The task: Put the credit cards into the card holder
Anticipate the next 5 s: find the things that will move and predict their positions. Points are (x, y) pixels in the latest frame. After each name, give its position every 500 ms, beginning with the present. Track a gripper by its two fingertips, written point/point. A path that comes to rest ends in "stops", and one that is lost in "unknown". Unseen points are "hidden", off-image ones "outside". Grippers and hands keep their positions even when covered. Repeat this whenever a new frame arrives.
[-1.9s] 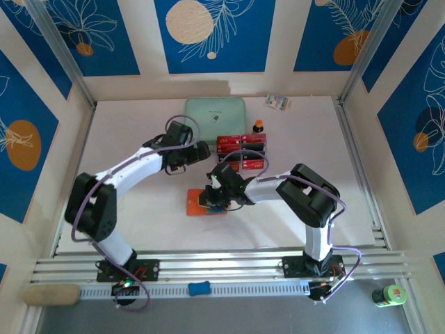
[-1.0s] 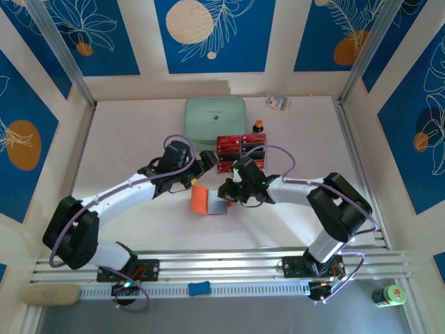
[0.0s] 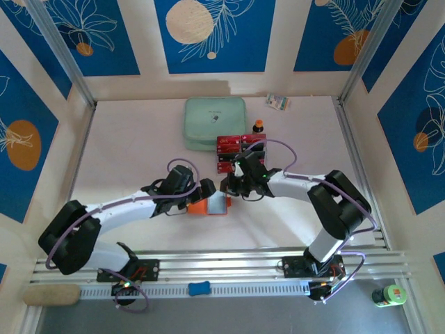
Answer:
robot's left gripper: (193, 198)/(212, 189) (187, 202)/(209, 196) (187, 202)/(210, 200) (188, 202)/(206, 201) (188, 202)/(204, 201) (188, 202)/(203, 201) (188, 202)/(203, 201) (188, 202)/(204, 201) (186, 195)/(207, 194) (172, 189)/(195, 185) (167, 194)/(191, 192)
robot's right gripper: (221, 189)/(222, 189) (222, 195)/(223, 195) (218, 195)/(218, 196) (218, 194)/(219, 194) (217, 191)/(223, 194) (215, 193)/(221, 195) (212, 192)/(217, 194) (209, 191)/(214, 193) (205, 189)/(214, 193) (191, 181)/(200, 185) (184, 186)/(194, 190)

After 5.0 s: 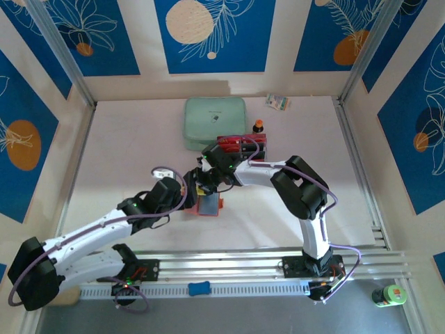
orange card holder: (200, 202) (200, 202) (200, 202) (203, 201) (209, 200) stops
robot's left gripper: (167, 194)/(191, 191) (165, 202)/(190, 200) (164, 202)/(189, 200) (165, 202)/(189, 201) (171, 200)/(195, 199) (175, 196)/(199, 194) (172, 201)/(196, 196) (171, 200)/(195, 195) (175, 199)/(198, 194) (173, 203)/(197, 198) (174, 203)/(197, 200)
robot's right gripper: (184, 186)/(194, 190) (186, 184)/(196, 188) (215, 191)/(228, 193) (228, 200)/(228, 200) (234, 193)/(247, 195) (243, 143)/(260, 160) (247, 102)/(251, 127) (240, 95)/(243, 120) (232, 110)/(242, 131) (230, 153)/(248, 160) (224, 169)/(239, 164)

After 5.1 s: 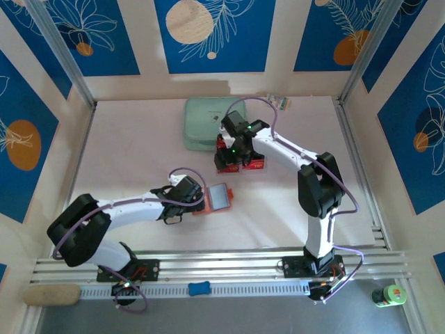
robot's right gripper: (222, 166)/(236, 162) (200, 158)/(213, 153) (202, 153)/(215, 150) (213, 163)/(224, 158) (219, 164)/(228, 158) (222, 164)/(229, 158) (221, 161)/(228, 154) (222, 162)/(228, 155) (224, 164)/(228, 159) (228, 164)/(229, 162) (230, 163)/(230, 163)

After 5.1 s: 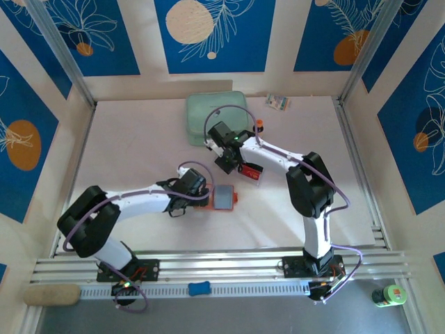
red credit card: (229, 164) (221, 158) (223, 179) (221, 183) (218, 182) (218, 184) (217, 185) (216, 187) (214, 189) stops
robot's left gripper: (178, 194)/(202, 195) (180, 184)/(203, 185) (176, 186)/(200, 188) (171, 199)/(195, 199) (174, 194)/(198, 193) (175, 198)/(198, 196) (171, 197)/(195, 198) stops
robot's right gripper: (230, 161)/(230, 161) (223, 154)/(223, 153) (228, 182)/(229, 182) (226, 184)/(227, 184) (222, 183)/(222, 183) (223, 184)/(223, 184) (222, 185)/(222, 185) (219, 187)/(219, 187) (218, 190)/(218, 190) stops

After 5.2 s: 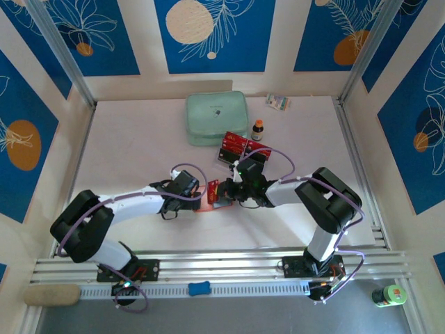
red credit card: (213, 191) (213, 193) (213, 195) (213, 196) (212, 197) (212, 197) (211, 197) (207, 198) stops
robot's right gripper: (217, 191)/(217, 192) (217, 193)/(217, 193) (217, 195)/(217, 195) (217, 196)/(217, 197) (216, 197)/(216, 197) (212, 195)/(220, 197) (217, 190)/(219, 190) (209, 197)/(209, 197) (212, 190)/(212, 190) (212, 193)/(212, 193) (210, 198)/(211, 198)

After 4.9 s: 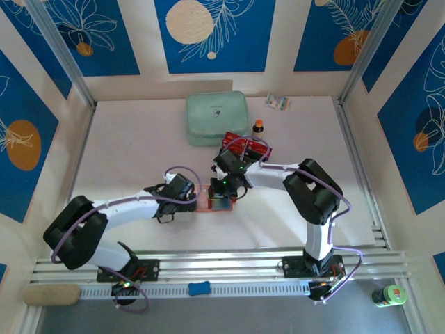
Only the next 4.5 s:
robot's left gripper: (165, 202)/(189, 201) (165, 202)/(189, 201) (163, 197)/(187, 196) (164, 193)/(189, 191) (181, 185)/(205, 185) (189, 190)/(213, 191) (187, 195)/(211, 197) (186, 198)/(209, 201) stops
robot's right gripper: (211, 197)/(212, 198) (208, 199)/(208, 199) (209, 197)/(210, 197) (215, 188)/(215, 188) (226, 187)/(226, 187) (226, 191)/(226, 191) (221, 193)/(222, 193) (221, 192)/(221, 192) (221, 191)/(225, 192) (219, 192)/(226, 193)

